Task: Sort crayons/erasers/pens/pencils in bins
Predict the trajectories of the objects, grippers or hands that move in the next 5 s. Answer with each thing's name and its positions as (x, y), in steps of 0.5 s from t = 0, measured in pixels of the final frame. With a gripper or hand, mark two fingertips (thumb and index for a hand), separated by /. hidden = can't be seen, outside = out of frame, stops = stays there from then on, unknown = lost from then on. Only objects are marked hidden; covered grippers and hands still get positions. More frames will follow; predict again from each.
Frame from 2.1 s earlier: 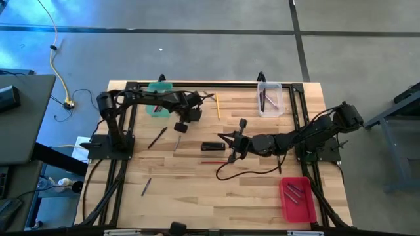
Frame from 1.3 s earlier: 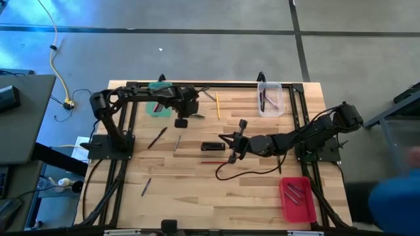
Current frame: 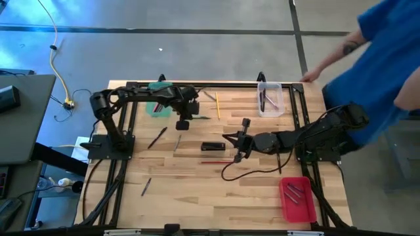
green pen: (199, 118) (209, 117) (211, 125) (214, 132) (224, 151) (233, 155) (237, 156) (236, 156) hidden hidden hidden
hand on the left: (308, 81)/(301, 81) (327, 69)/(320, 72) (337, 85)/(330, 87) (346, 101)/(341, 102) outside outside outside outside outside outside outside
hand on the right: outside outside outside outside (397, 161)/(394, 171) (417, 198)/(416, 210) (411, 222)/(410, 232) (403, 224)/(398, 230) (392, 203)/(383, 208) (367, 158)/(359, 161) (349, 117)/(342, 119)
robot's left gripper: (191, 118)/(191, 119) (204, 119)/(204, 119) (208, 131)/(208, 131) (209, 135)/(209, 135) (209, 138)/(209, 138) (206, 154)/(206, 154) (200, 163)/(200, 163) (189, 159)/(189, 159) (189, 160)/(189, 160) (192, 151)/(192, 151) (192, 149)/(192, 149)
robot's right gripper: (222, 135)/(222, 135) (233, 127)/(233, 127) (224, 133)/(224, 128) (210, 132)/(212, 124) (208, 132)/(209, 131) (226, 144)/(226, 143) (239, 150)/(243, 146) (234, 152)/(238, 148) (237, 150)/(237, 150) (257, 111)/(257, 111) (268, 91)/(268, 91)

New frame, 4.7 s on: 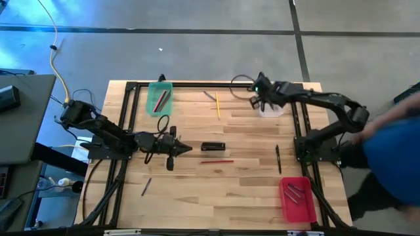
yellow pencil: (218, 106) (218, 106) (218, 106) (218, 106) (218, 106) (218, 106) (218, 106) (216, 107) (214, 109) (215, 113) (207, 116)
gray crayon: (209, 96) (209, 96) (209, 96) (209, 96) (209, 96) (209, 96) (209, 96) (191, 102) (174, 108) (177, 109) (181, 109)
hand on the right: (358, 140)/(349, 143) (343, 103)/(336, 103) outside (405, 45)/(397, 52) outside outside outside outside outside outside outside
robot's left gripper: (192, 149)/(192, 149) (192, 150)/(192, 150) (192, 151)/(192, 151) (192, 151)/(192, 151) (192, 149)/(192, 149) (192, 150)/(192, 150) (192, 150)/(192, 150) (192, 150)/(192, 150) (191, 144)/(191, 144) (189, 140)/(189, 140) (195, 130)/(195, 133)
robot's right gripper: (264, 96)/(264, 95) (268, 95)/(268, 95) (266, 96)/(270, 94) (250, 97)/(250, 97) (230, 108)/(230, 108) (221, 114)/(223, 112) (218, 117)/(222, 115) (221, 119)/(223, 117) (224, 120)/(224, 120) (224, 123)/(224, 123) (216, 124)/(216, 124)

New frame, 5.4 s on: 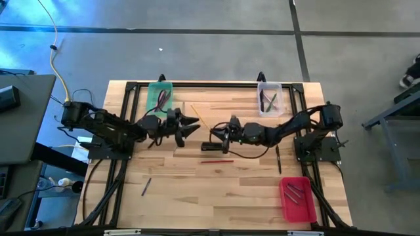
yellow pencil: (201, 118) (199, 123) (200, 123) (185, 114) (170, 104) (161, 100) stops
robot's left gripper: (199, 120)/(200, 125) (198, 117)/(198, 123) (197, 116)/(197, 117) (182, 93)/(183, 93) (166, 85)/(166, 85) (164, 90)/(164, 90) (163, 91)/(164, 92) (168, 88)/(170, 90) (173, 127)/(173, 128) (168, 144)/(171, 148) (174, 143)/(178, 149)
robot's right gripper: (210, 131)/(210, 131) (208, 135)/(208, 134) (209, 133)/(210, 130) (213, 129)/(216, 125) (214, 128)/(215, 127) (214, 128)/(214, 128) (214, 129)/(214, 129) (214, 128)/(214, 128) (227, 135)/(227, 135) (237, 147)/(237, 147) (238, 151)/(238, 151)

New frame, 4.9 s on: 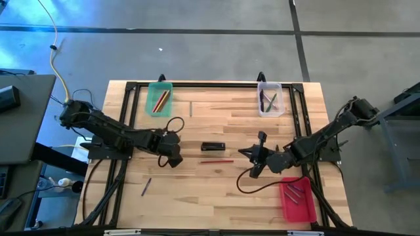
light gray crayon: (177, 144) hidden (178, 144) (181, 152) (189, 160) (199, 163) (200, 164) (200, 164) (200, 164) hidden hidden
robot's left gripper: (173, 145)/(177, 151) (175, 144)/(178, 149) (175, 147)/(176, 149) (181, 153)/(181, 153) (190, 163)/(190, 163) (198, 165)/(198, 165) (198, 166)/(198, 166) (198, 166)/(198, 166) (197, 164)/(197, 167) (188, 157)/(188, 164) (192, 163)/(191, 166)
robot's right gripper: (238, 151)/(238, 151) (239, 152)/(239, 152) (238, 152)/(238, 152) (239, 149)/(239, 149) (235, 149)/(235, 149) (215, 162)/(215, 158) (207, 166)/(208, 159) (206, 164)/(206, 163) (206, 164)/(206, 163) (228, 162)/(228, 162) (275, 179)/(276, 178)

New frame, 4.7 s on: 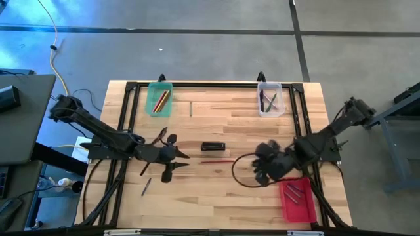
robot's left gripper: (190, 159)/(189, 164) (192, 164)/(192, 166) (192, 167)/(192, 167) (190, 171)/(190, 171) (180, 175)/(180, 175) (163, 182)/(163, 183) (148, 184)/(148, 186) (147, 185)/(147, 188) (153, 171)/(153, 172) (154, 143)/(156, 148) (155, 137)/(159, 142)
robot's right gripper: (250, 164)/(250, 164) (286, 188)/(287, 188) (293, 197)/(293, 197) (294, 204)/(296, 202) (282, 197)/(283, 194) (239, 184)/(239, 184) (231, 173)/(231, 173) (229, 163)/(230, 158) stops

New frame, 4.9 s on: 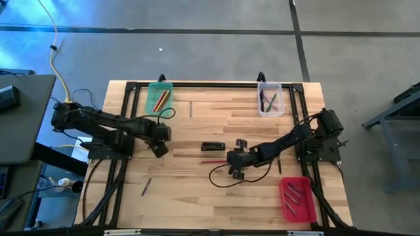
dark brown pen: hidden (157, 138) (162, 141) (170, 147) (190, 151) (202, 155) (215, 154) (216, 154) hidden hidden hidden
robot's left gripper: (156, 139)/(159, 145) (154, 140)/(157, 144) (157, 145)/(157, 145) (165, 150)/(165, 150) (188, 153)/(188, 153) (203, 157)/(203, 157) (215, 158)/(215, 158) (216, 158)/(216, 158) (212, 152)/(212, 158) (200, 147)/(200, 151) (199, 145)/(199, 148)
robot's right gripper: (229, 163)/(230, 158) (229, 164)/(229, 158) (229, 163)/(229, 158) (229, 159)/(230, 153) (221, 158)/(222, 152) (217, 158)/(218, 148) (214, 159)/(215, 147) (215, 154)/(215, 152) (220, 140)/(220, 138) (251, 92)/(252, 92) (268, 86)/(268, 85)

